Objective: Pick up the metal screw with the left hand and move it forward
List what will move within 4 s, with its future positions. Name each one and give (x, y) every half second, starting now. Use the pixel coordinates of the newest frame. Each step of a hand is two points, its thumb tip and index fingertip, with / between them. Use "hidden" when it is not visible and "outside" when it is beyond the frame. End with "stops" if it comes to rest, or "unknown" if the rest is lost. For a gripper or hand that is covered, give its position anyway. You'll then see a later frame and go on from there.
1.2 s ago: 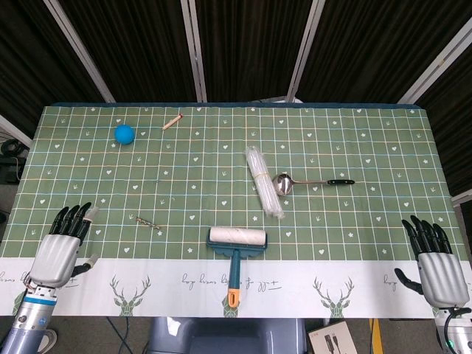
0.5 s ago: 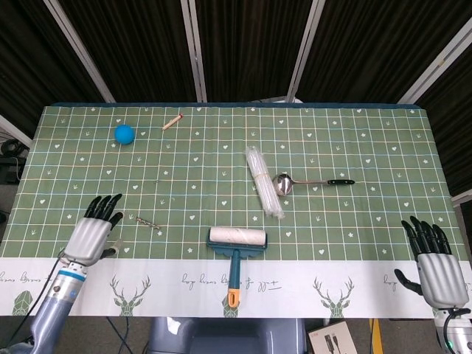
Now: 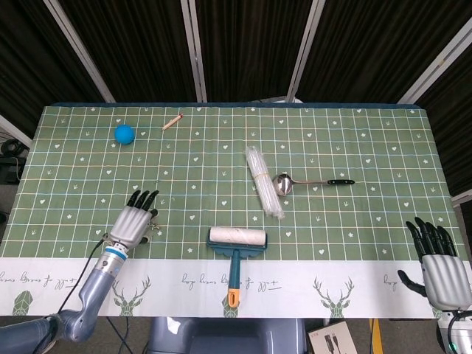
metal screw: (148, 223) (148, 223) (148, 223) (149, 223) (154, 212) (156, 190) (155, 175) (155, 172) (156, 170)
left hand: (151, 229)/(151, 218) (158, 228)/(157, 221) (159, 226)/(159, 223) (159, 226)/(159, 223) (163, 215)/(162, 212) (159, 190)/(158, 186) (155, 175)/(154, 171) (155, 171)/(154, 168) (156, 168)/(155, 165)

